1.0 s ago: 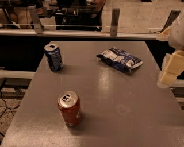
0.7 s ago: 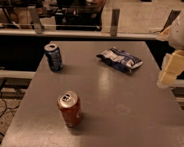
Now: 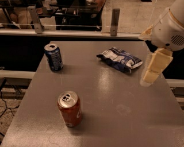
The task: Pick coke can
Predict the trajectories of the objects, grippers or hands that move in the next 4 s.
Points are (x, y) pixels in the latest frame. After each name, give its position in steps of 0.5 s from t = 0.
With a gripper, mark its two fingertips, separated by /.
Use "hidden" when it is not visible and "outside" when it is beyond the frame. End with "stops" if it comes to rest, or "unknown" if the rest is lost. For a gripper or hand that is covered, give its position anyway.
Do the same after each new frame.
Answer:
red coke can: (70, 109) (70, 109) (70, 109) (70, 109) (70, 109) (70, 107) (69, 101) (67, 96) (65, 86)
robot gripper: (144, 85)/(139, 38) (120, 103)/(109, 51) (100, 124)/(85, 68) (89, 125)/(76, 74) (78, 126)/(66, 79) (70, 124)/(60, 82) (66, 115)/(60, 80) (63, 106)/(59, 78) (60, 95)/(57, 68)

